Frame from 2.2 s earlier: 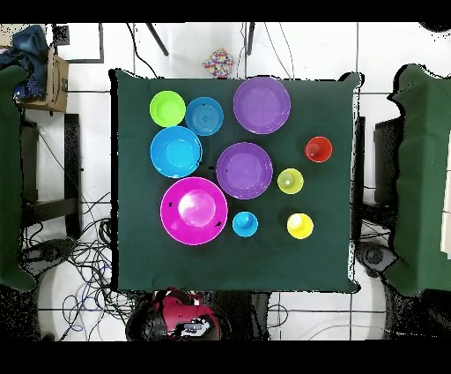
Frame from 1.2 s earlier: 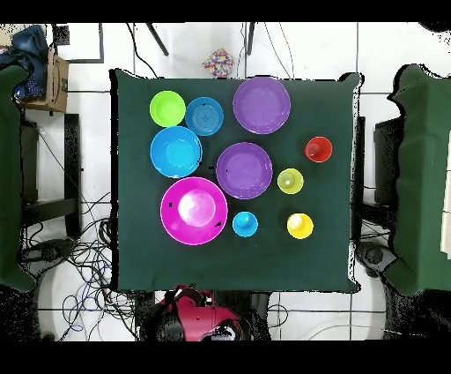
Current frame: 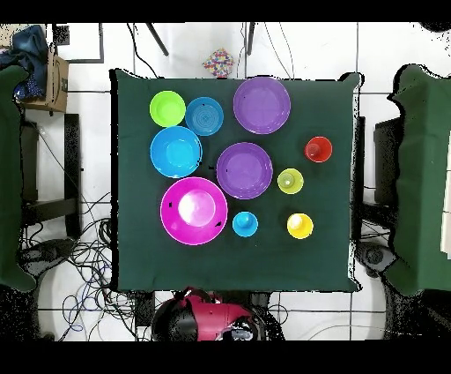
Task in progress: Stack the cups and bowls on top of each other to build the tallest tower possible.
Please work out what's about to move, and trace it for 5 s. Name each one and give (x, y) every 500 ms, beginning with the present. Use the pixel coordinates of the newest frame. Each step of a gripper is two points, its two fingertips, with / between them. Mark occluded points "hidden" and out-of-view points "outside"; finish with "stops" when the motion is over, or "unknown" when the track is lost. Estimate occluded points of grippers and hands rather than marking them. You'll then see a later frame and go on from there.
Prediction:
gripper: (203, 289)/(216, 294) (205, 288)/(218, 293) (208, 290)/(221, 295) (212, 287)/(224, 292) (215, 278)/(227, 283) (222, 271)/(234, 276) (231, 256)/(244, 259) (233, 232)/(246, 231) (233, 216)/(246, 214) (242, 219)/(255, 219) (252, 235)/(265, 237)

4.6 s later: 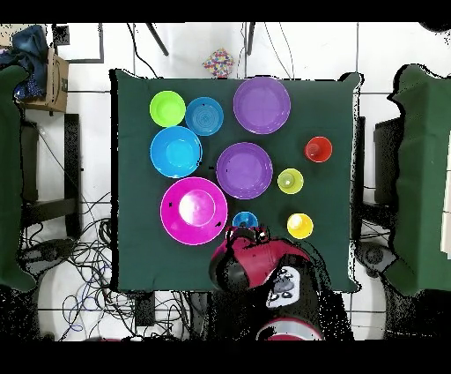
small blue cup: (245, 224) (247, 230) (249, 235) (250, 234) (250, 231) (251, 231) (249, 229) (249, 229) (244, 228) stops
gripper: (246, 223)/(259, 223) (253, 239)/(265, 241) (253, 246)/(266, 248) (253, 245)/(265, 247) (251, 244)/(263, 246) (249, 244)/(262, 246) (255, 244)/(255, 244) (255, 244)/(255, 244) (250, 242)/(250, 242) (246, 244)/(246, 244) (247, 247)/(247, 247)

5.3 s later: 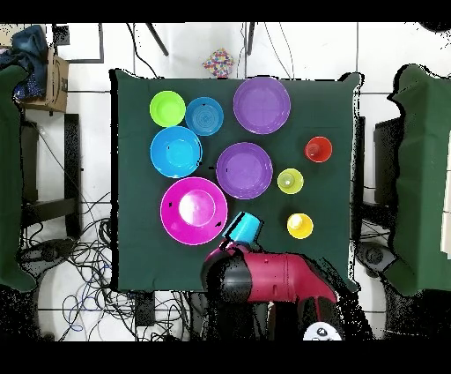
small blue cup: (242, 229) (233, 229) (216, 228) (201, 233) (194, 238) (196, 235) (196, 207) (197, 216) stops
gripper: (248, 246)/(248, 246) (238, 246)/(238, 246) (222, 245)/(222, 245) (210, 247)/(210, 247) (201, 253)/(201, 253) (201, 256)/(205, 257) (196, 255)/(211, 257) (200, 252)/(215, 255) (205, 245)/(219, 249) (195, 271)/(208, 272) (188, 279)/(201, 281)

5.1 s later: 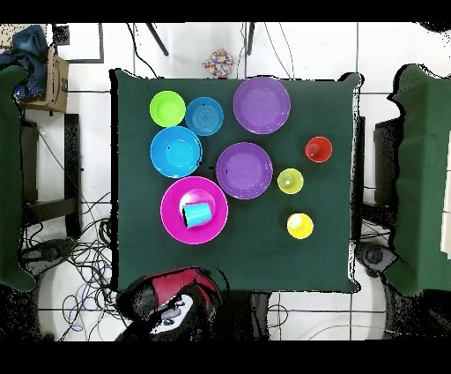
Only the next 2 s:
gripper: (191, 275)/(204, 278) (193, 263)/(205, 266) (207, 245)/(220, 251) (227, 243)/(240, 251) (242, 222)/(254, 230)

